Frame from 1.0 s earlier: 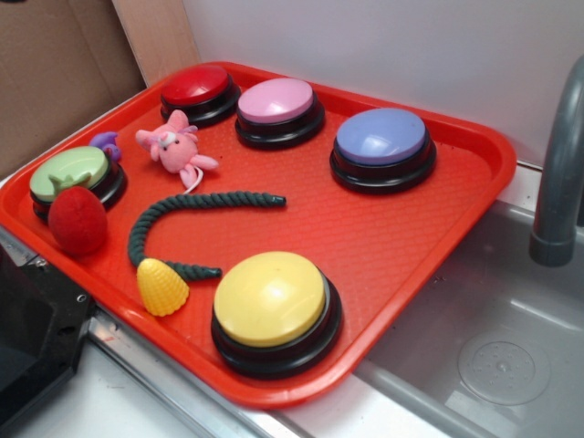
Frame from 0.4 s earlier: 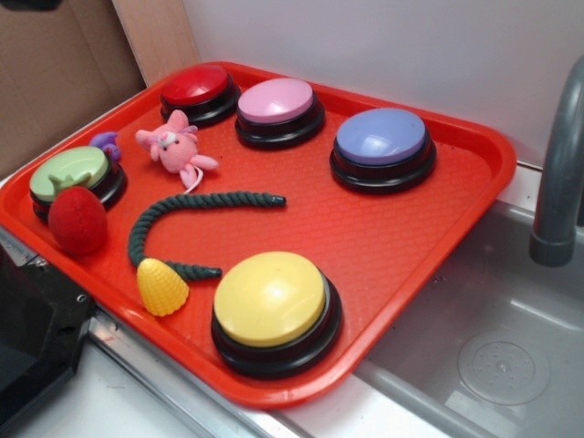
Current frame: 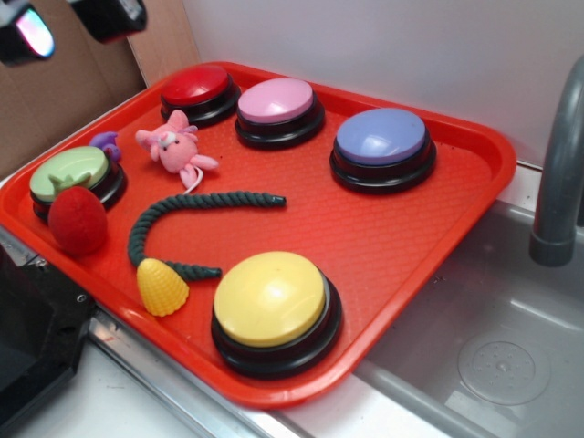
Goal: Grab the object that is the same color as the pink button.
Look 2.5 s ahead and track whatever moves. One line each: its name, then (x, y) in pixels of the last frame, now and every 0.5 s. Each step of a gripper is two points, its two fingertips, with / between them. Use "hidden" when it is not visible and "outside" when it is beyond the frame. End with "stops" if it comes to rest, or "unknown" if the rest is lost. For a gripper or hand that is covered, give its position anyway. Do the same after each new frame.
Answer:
pink plush bunny: (177, 151) (177, 151) (177, 151) (177, 151) (179, 150) (184, 128)
robot's right gripper: (55, 56)/(126, 35) (115, 115)/(186, 87) (156, 140)/(218, 108) (160, 176)/(217, 149) (169, 177)/(220, 152) (176, 152)/(218, 143)

